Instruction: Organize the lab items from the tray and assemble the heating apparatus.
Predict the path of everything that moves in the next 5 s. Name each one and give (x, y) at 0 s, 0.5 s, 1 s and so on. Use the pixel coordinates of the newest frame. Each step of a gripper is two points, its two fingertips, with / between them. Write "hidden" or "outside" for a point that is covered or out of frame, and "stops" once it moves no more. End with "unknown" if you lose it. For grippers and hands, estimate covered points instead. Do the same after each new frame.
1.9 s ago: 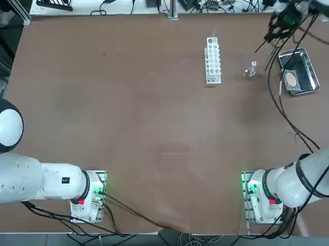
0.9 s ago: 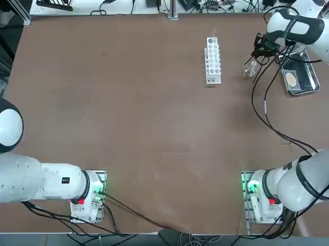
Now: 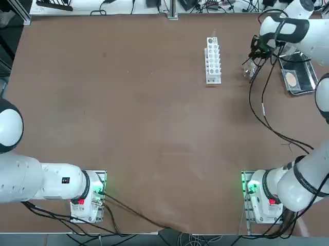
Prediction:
right gripper: (250, 56)/(252, 58) (247, 57)/(250, 59) (247, 57)/(250, 59) (247, 58)/(249, 60) (247, 58)/(250, 60) (246, 51)/(252, 57) (245, 45)/(255, 55) (258, 45)/(271, 52) (276, 56)/(289, 61) (284, 69)/(298, 74) (282, 74)/(297, 79)

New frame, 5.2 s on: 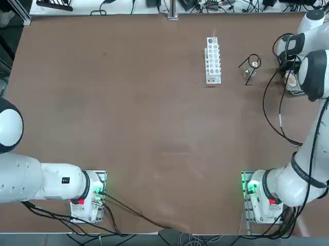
wire gauze with beige centre: (291, 80) (291, 80) (291, 80) (291, 80) (291, 80) (291, 80) (291, 80) (291, 79) (291, 78) (291, 76) (294, 74)
right gripper: (282, 76)/(296, 80) (281, 78)/(294, 82) (280, 80)/(292, 83) (280, 82)/(290, 84) (280, 83)/(288, 85) (281, 83)/(286, 85) (282, 83)/(285, 84) (282, 82)/(285, 83) (282, 80)/(285, 82) (282, 78)/(285, 80) (285, 75)/(288, 76)

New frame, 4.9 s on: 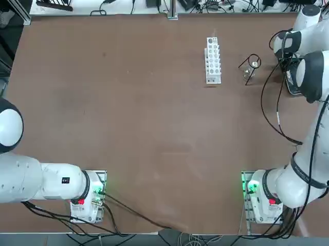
wire gauze with beige centre: (294, 74) (297, 71) (299, 62) hidden hidden hidden (258, 47) (262, 50) (261, 51) (259, 55) (257, 58)
right gripper: (284, 75)/(287, 77) (287, 72)/(290, 74) (291, 63)/(294, 64) (293, 45)/(296, 46) (278, 35)/(281, 36) (261, 37)/(263, 39) (253, 43)/(254, 45) (256, 46)/(257, 48) (256, 47)/(256, 50) (254, 52)/(254, 54) (253, 56)/(253, 58)

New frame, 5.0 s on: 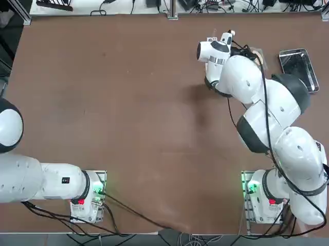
wire gauze with beige centre: (257, 58) (256, 60) (256, 61) (256, 61) (257, 62) (256, 62) stops
right gripper: (253, 56)/(253, 58) (252, 58)/(252, 60) (252, 59)/(252, 61) (252, 59)/(252, 62) (253, 59)/(253, 62) (254, 58)/(251, 64) (254, 55)/(249, 67) stops

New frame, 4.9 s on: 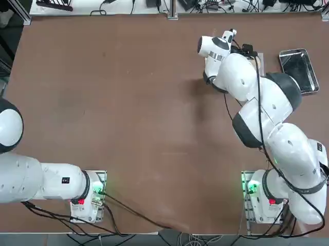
right gripper: (257, 54)/(250, 67) (257, 54)/(250, 67) (257, 55)/(249, 67) (251, 55)/(244, 67) (249, 49)/(243, 60) (252, 32)/(246, 44) outside outside (273, 23)/(294, 20) outside outside

